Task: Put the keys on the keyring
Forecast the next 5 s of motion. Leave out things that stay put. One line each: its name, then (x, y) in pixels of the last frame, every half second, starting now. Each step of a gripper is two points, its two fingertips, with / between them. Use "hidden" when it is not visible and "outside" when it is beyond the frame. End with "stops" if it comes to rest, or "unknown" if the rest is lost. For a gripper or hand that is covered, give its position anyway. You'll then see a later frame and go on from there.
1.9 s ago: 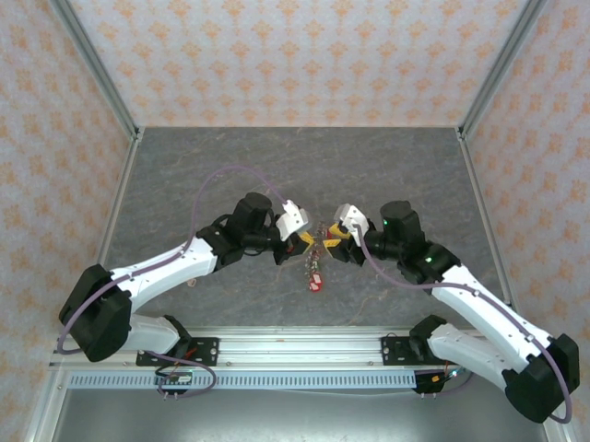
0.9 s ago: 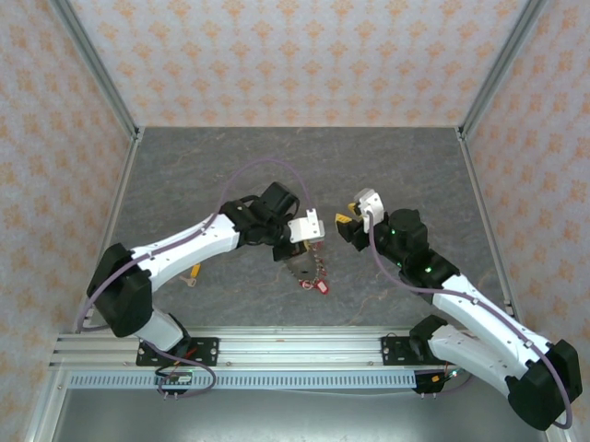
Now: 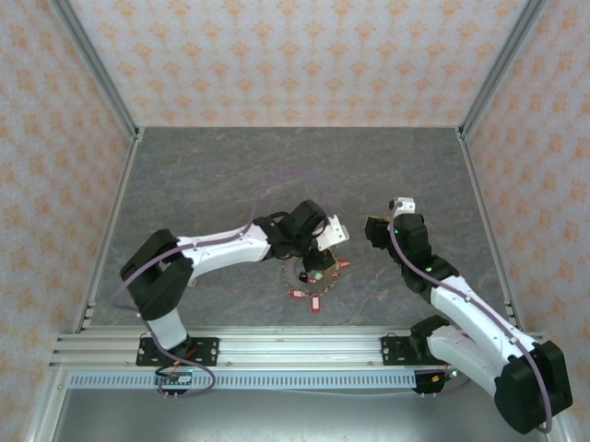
metal keyring disc with tagged keys: (310, 270) (310, 270) (310, 270) (310, 270) (310, 271) (310, 272) (309, 265) (308, 246) (309, 221) (309, 215) (308, 208)
robot's left gripper: (331, 253)/(334, 261) (284, 206)/(297, 214) (252, 214)/(283, 211) (263, 242)/(281, 234) (283, 263)/(293, 258) (286, 262)/(292, 260) (286, 261)/(293, 258) (268, 238)/(290, 225) (277, 227)/(288, 216) (287, 223)/(294, 214) (293, 214)/(295, 212)
robot's right gripper: (372, 218)/(385, 219) (347, 227)/(358, 229) (329, 234)/(338, 236) (320, 243)/(330, 244) (319, 249)/(328, 249) (318, 254)/(326, 255) (324, 255)/(325, 255) (328, 230)/(328, 230) (333, 209)/(333, 209) (334, 204)/(334, 204) (336, 203)/(336, 203)

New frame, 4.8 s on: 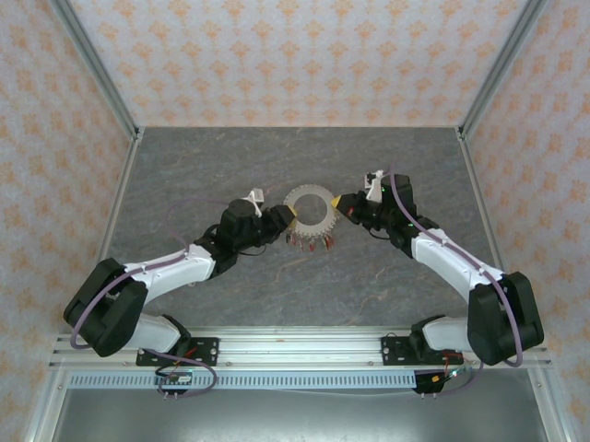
metal keyring disc with tagged keys: (310, 212) (305, 203) (301, 195) (301, 187) (305, 182) (307, 184) (307, 187) stops
robot's left gripper: (290, 219)/(295, 213) (293, 211)/(294, 209) (280, 194)/(281, 193) (282, 181)/(282, 181) (285, 174)/(285, 175) (285, 178)/(286, 178) (286, 179)/(286, 179) stops
robot's right gripper: (335, 203)/(335, 203) (337, 202)/(337, 202) (348, 193)/(353, 195) (338, 212)/(342, 208) (331, 220)/(334, 217) stops

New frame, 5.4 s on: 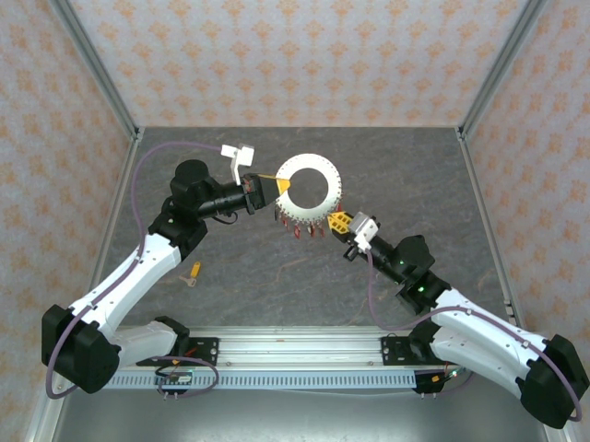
robot's right gripper: (330, 216)/(330, 215) (328, 219)/(328, 218) (327, 223)/(329, 221) (328, 223)/(331, 220) (327, 228)/(329, 224) (327, 225)/(329, 221) (325, 223)/(329, 219) (325, 222)/(329, 218) (329, 217)/(329, 217) stops

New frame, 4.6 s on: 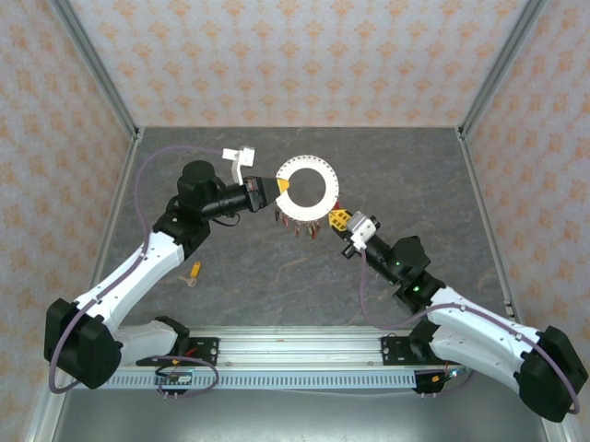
metal keyring disc with tagged keys: (307, 190) (304, 199) (308, 221) (321, 243) (304, 245) (311, 249) (309, 251) stops
robot's left gripper: (286, 183)/(286, 183) (283, 192)/(286, 192) (280, 223)/(289, 219) (272, 233)/(286, 228) (267, 214)/(282, 224) (285, 230)/(292, 242) (297, 239)/(301, 250) (299, 242)/(303, 254) (302, 242)/(305, 250) (304, 246)/(305, 252) (304, 248)/(305, 252)
robot's right gripper: (331, 212)/(331, 212) (328, 218)/(328, 218) (325, 223)/(325, 223) (324, 231)/(324, 231) (319, 238)/(319, 238) (314, 245)/(314, 245) (311, 249)/(311, 249) stops

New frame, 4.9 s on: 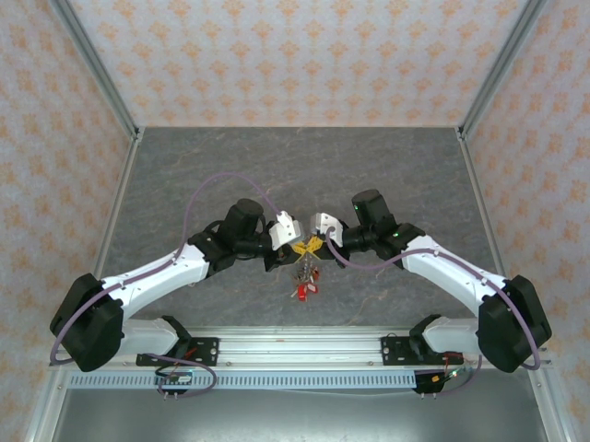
metal keyring disc with tagged keys: (307, 253) (307, 253) (307, 252) (294, 230) (280, 205) (271, 188) (265, 180) (262, 180) (262, 192) (271, 209) (277, 222)
robot's left gripper: (304, 247)/(305, 252) (304, 248)/(306, 252) (305, 249)/(305, 249) (301, 238)/(301, 238) (276, 194)/(276, 194) (264, 168)/(264, 168) (263, 166)/(263, 166) (261, 167)/(261, 167) (258, 177)/(258, 177) (271, 199)/(271, 199) (286, 232)/(286, 232)
robot's right gripper: (308, 249)/(308, 249) (308, 249)/(308, 249) (308, 249)/(308, 248) (314, 241)/(315, 237) (267, 281)/(267, 277) (211, 281)/(211, 277) (184, 280)/(185, 275) (217, 281)/(218, 278) (304, 256)/(307, 254) (356, 246)/(360, 247) (366, 247)/(373, 249)

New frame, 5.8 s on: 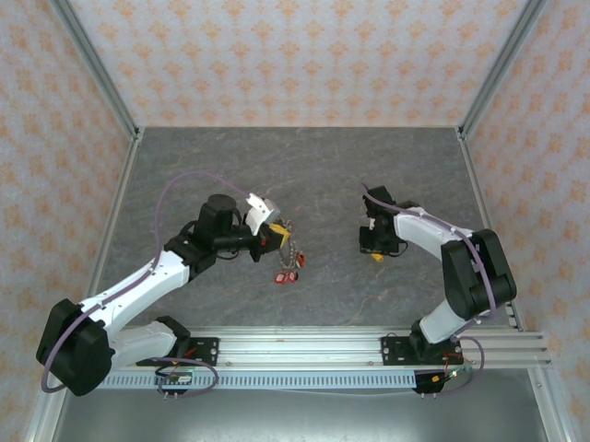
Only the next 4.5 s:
key with yellow tag: (373, 251) (373, 251) (373, 251) (373, 251) (373, 251) (373, 251) (369, 253) (361, 253) stops
robot's right gripper: (367, 249)/(374, 250) (367, 250)/(373, 250) (368, 247)/(377, 246) (361, 245)/(370, 244) (358, 244)/(367, 244) (369, 242)/(380, 245) (365, 246)/(377, 250) (347, 253)/(360, 258) (365, 235)/(376, 237) (360, 246)/(368, 247)

